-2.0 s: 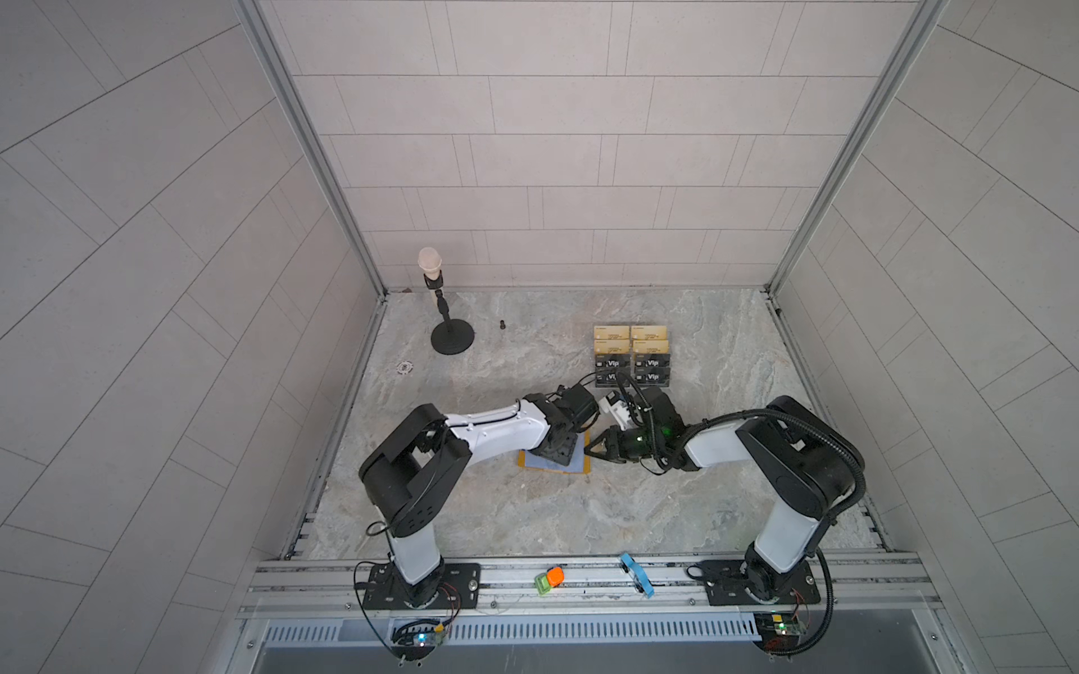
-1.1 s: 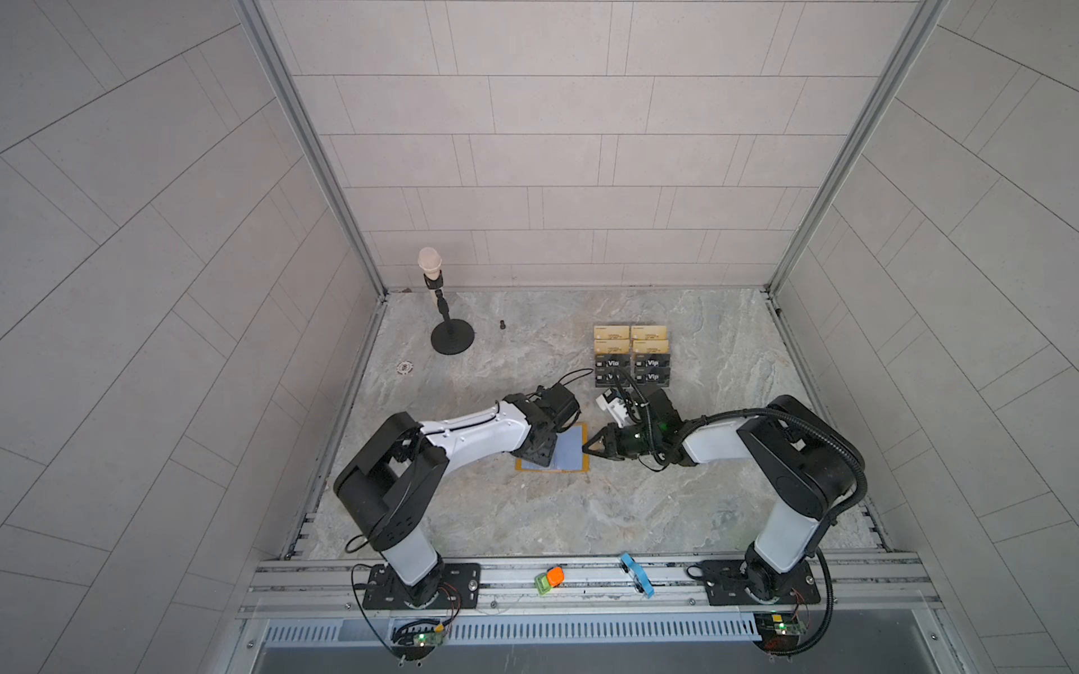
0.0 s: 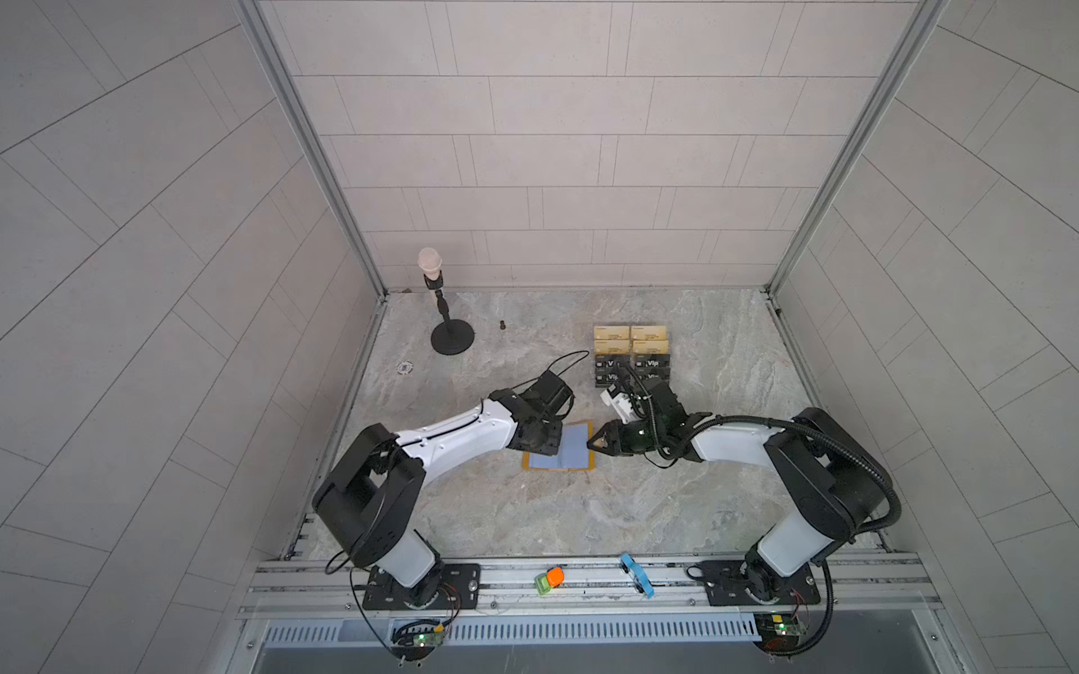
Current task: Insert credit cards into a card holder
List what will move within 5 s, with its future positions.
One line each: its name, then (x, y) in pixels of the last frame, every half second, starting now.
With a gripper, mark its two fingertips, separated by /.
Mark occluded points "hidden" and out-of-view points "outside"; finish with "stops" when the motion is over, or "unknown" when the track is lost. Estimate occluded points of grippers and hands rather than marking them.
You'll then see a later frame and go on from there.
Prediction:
left gripper: (541, 447)/(548, 448) (549, 446)/(556, 447) (547, 452)/(554, 453) (541, 452)/(548, 453) (545, 443)/(551, 442) (549, 434)/(554, 431) (546, 425)/(551, 422) (543, 430)/(548, 426) (542, 435)/(547, 432) stops
right gripper: (587, 443)/(588, 448) (594, 430)/(596, 435) (576, 434)/(579, 440) (572, 445)/(573, 450) (573, 419)/(576, 425) (575, 393)/(579, 399) (600, 347)/(608, 357) (605, 347)/(616, 357) (607, 357)/(620, 367) (610, 364)/(622, 373) (610, 366)/(622, 374)

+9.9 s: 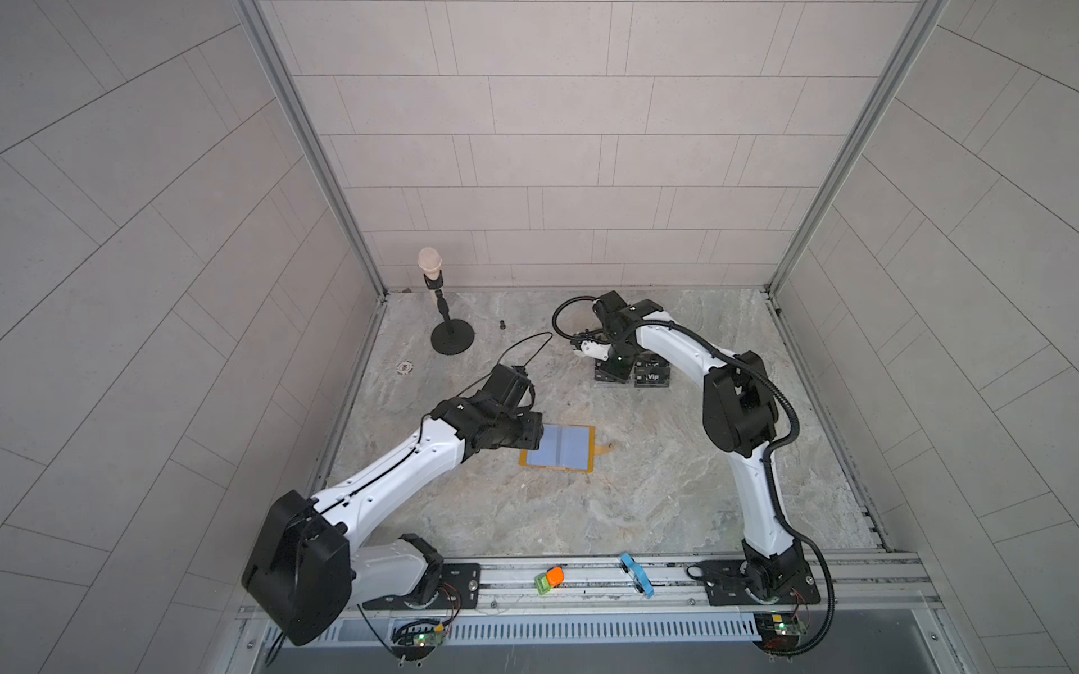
black credit card: (610, 372) (615, 374) (615, 367) (610, 371) (595, 391) (575, 416) (564, 434) stops
right gripper: (614, 369)/(617, 374) (614, 369)/(617, 374) (615, 362)/(618, 367) (614, 366)/(617, 371) (602, 386)/(603, 391) (582, 411)/(583, 416) (571, 429)/(572, 434) stops

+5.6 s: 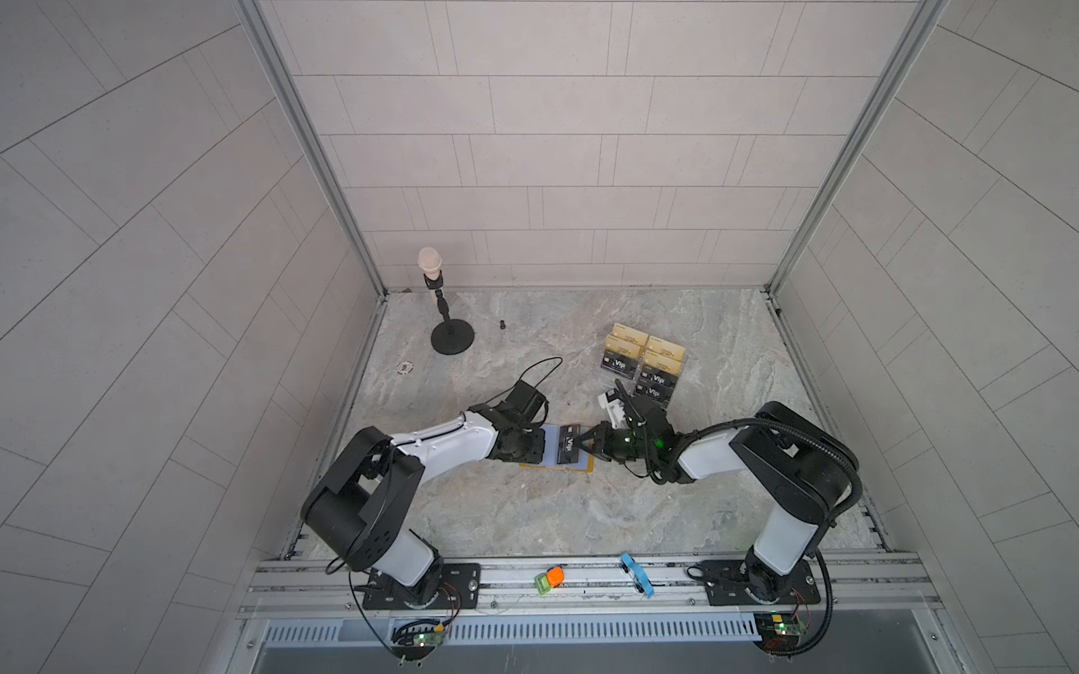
yellow card holder with blue sleeves: (558, 447) (558, 447) (558, 447) (558, 447) (556, 447) (555, 448) (553, 448) (558, 447) (568, 448) (578, 448) (581, 448)

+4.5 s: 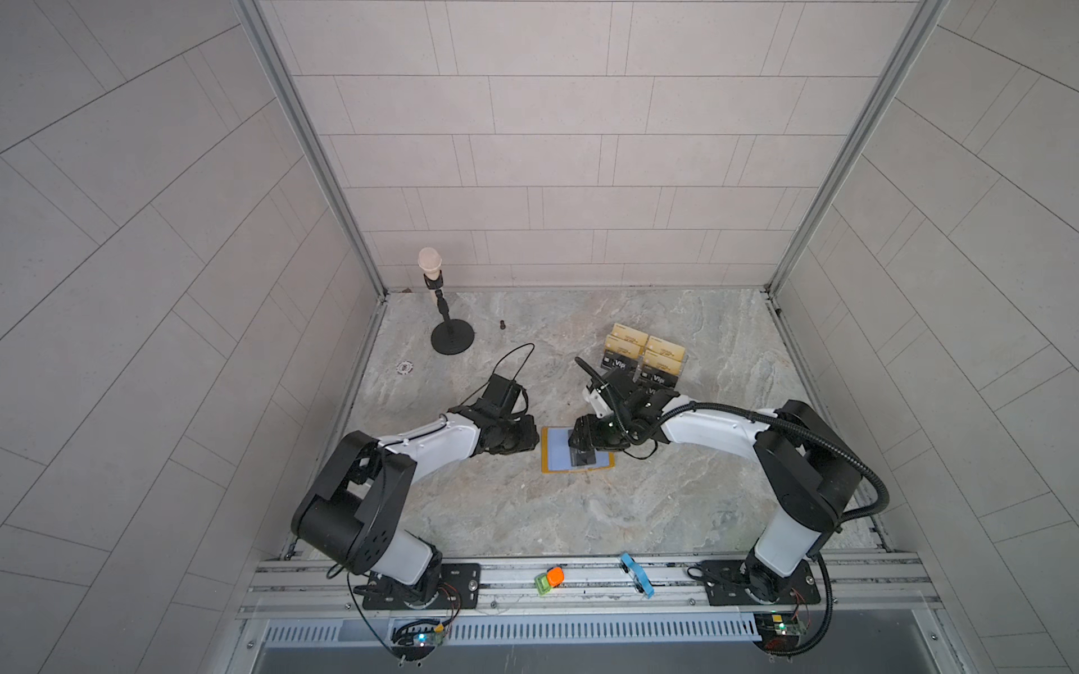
black credit card: (582, 447) (587, 447) (588, 447) (584, 447) (574, 447) (570, 449) (567, 451) stops
left gripper: (534, 445)/(538, 440) (551, 445)/(555, 440) (556, 450)/(560, 445) (556, 450)/(560, 445) (555, 450)/(558, 445) (548, 453)/(552, 448) (542, 455)/(545, 450) (550, 451)/(553, 446) (559, 446)/(563, 441) (569, 441)/(572, 436) (580, 442)/(584, 437)
right gripper: (570, 438)/(577, 448) (573, 440)/(580, 450) (574, 442)/(581, 452) (571, 443)/(578, 453) (563, 442)/(570, 452) (559, 445)/(564, 455) (554, 448)/(559, 458) (563, 445)/(568, 454) (575, 441)/(580, 449) (587, 439)/(592, 446) (592, 450)/(595, 457)

